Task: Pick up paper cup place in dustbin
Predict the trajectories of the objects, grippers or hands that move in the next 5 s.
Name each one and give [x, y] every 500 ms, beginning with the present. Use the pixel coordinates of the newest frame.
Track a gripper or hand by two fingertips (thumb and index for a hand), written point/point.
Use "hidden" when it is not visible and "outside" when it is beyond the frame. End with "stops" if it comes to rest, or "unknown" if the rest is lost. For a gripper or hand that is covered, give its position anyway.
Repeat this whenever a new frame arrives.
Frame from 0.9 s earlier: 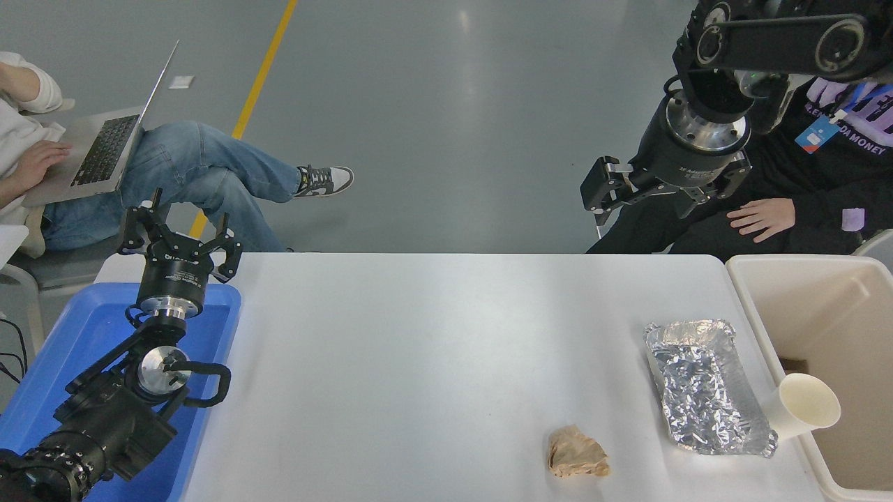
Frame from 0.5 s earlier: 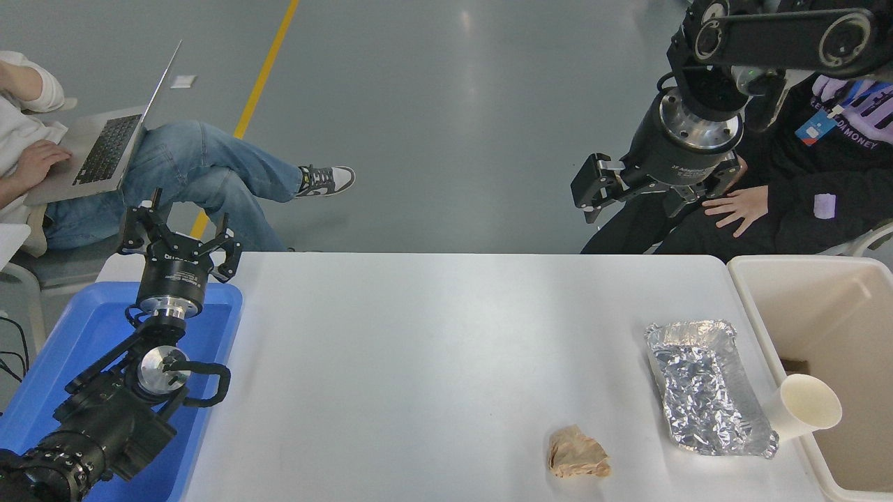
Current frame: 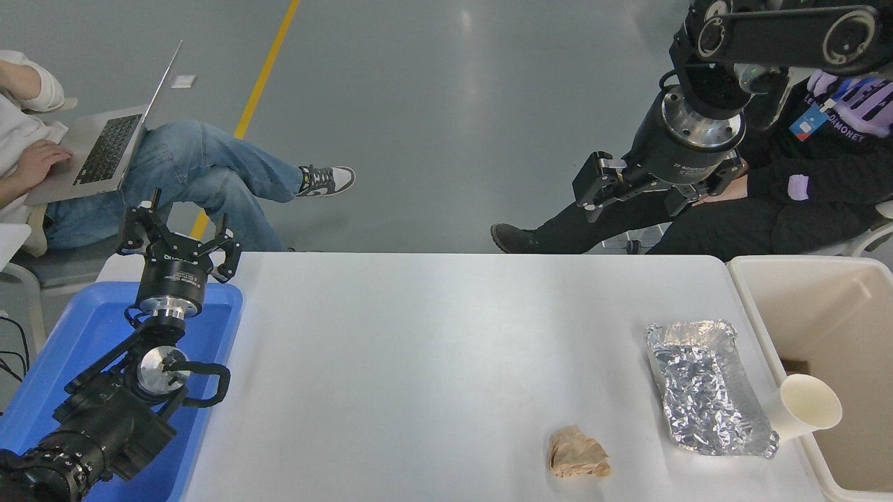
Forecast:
white paper cup: [801, 409] [801, 409] [801, 409] [801, 409] [801, 409] [801, 409] [801, 409] [801, 409] [799, 406] [790, 391] [786, 353]
human hand on the right: [717, 185]/[692, 199] outside outside [625, 124]/[613, 144] [619, 121]/[606, 138] [631, 128]/[619, 142] [691, 94]/[689, 98] [786, 51]/[796, 42] [861, 45]/[876, 29] [869, 44]/[882, 23] outside
robot's right gripper: [602, 215]/[676, 209] [611, 220]/[685, 214] [639, 232]/[715, 227] [764, 287]/[848, 295] [835, 347]/outside [835, 379]/outside [825, 390]/outside [820, 408]/[850, 422] [829, 416]/[829, 416] [817, 411]/[817, 411] [821, 361]/[821, 361]

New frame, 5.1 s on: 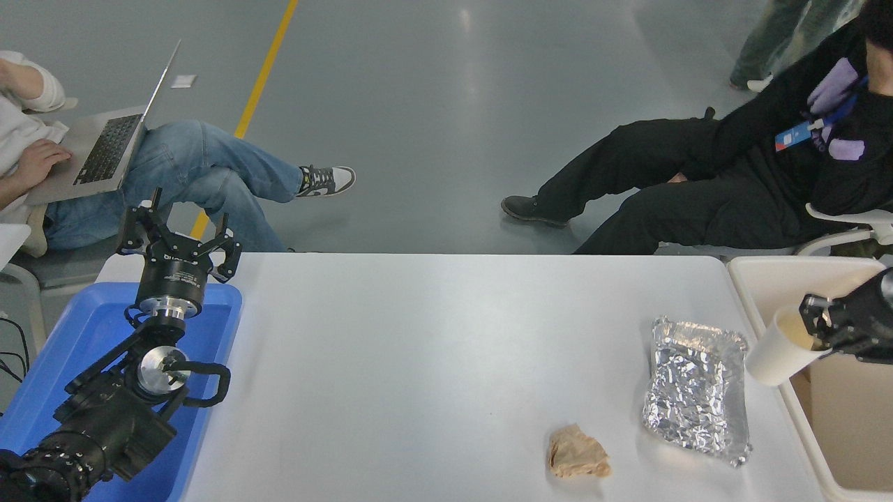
white paper cup: [787, 346] [805, 259] [817, 201] [866, 241] hidden [890, 344] [878, 359] [809, 429] hidden hidden hidden
human hand on the right: outside outside [876, 71]/[890, 56] [878, 77]/[892, 61] [873, 73]/[890, 54] [876, 74]/[890, 54] [868, 75]/[879, 52] [868, 70]/[880, 46] [880, 75]/[891, 54] [824, 33]/[855, 11] [824, 61]/[847, 65]
robot's right gripper: [823, 353]/[823, 353] [846, 266]/[846, 266] [864, 207]/[864, 207] outside outside outside outside outside outside [849, 291]/outside [761, 282]/[831, 313]

